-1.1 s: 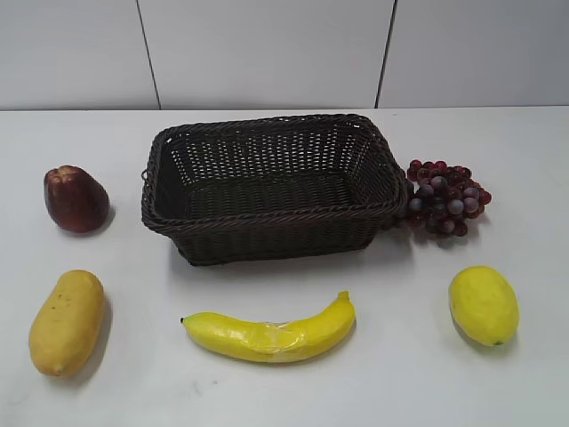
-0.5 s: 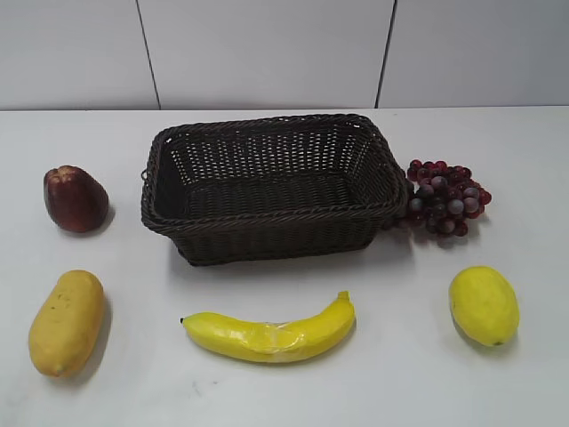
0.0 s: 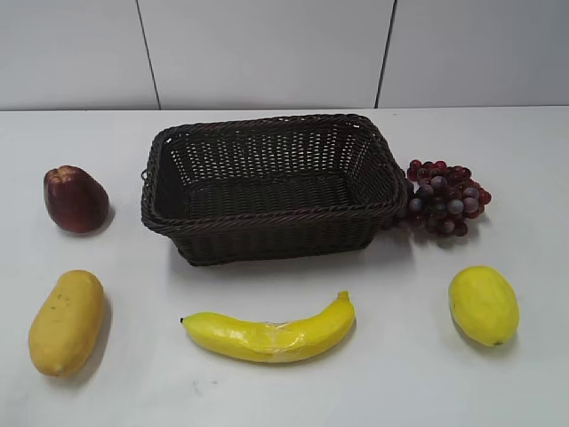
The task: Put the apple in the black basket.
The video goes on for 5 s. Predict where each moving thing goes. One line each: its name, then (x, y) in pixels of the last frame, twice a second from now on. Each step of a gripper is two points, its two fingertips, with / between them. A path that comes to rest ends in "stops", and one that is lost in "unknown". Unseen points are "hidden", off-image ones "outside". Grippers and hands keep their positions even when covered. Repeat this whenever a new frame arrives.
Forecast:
dark red apple: (76, 199) (76, 199) (76, 199) (76, 199) (75, 197) (80, 139) (120, 96) (188, 142) (255, 188) (260, 192) (260, 193)
robot's left gripper: outside outside (28, 154)/(79, 163) (51, 163)/(98, 174) (60, 188)/(101, 197) (43, 141)/(87, 150) (154, 51)/(199, 65) (243, 163)/(280, 182) (243, 178)/(282, 200) (245, 87)/(289, 108) (97, 7)/(152, 23)

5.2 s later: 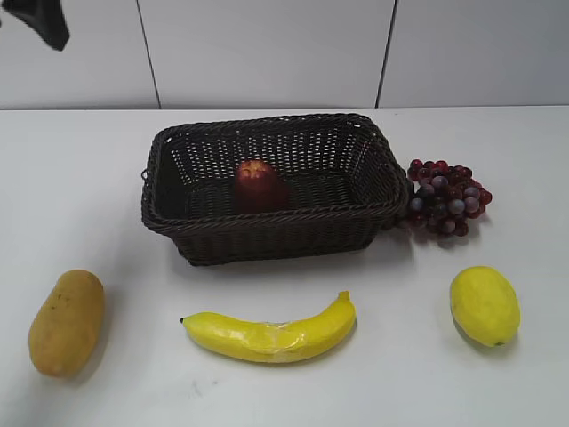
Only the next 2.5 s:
robot's left gripper: (10, 29)/(66, 37) outside outside stops

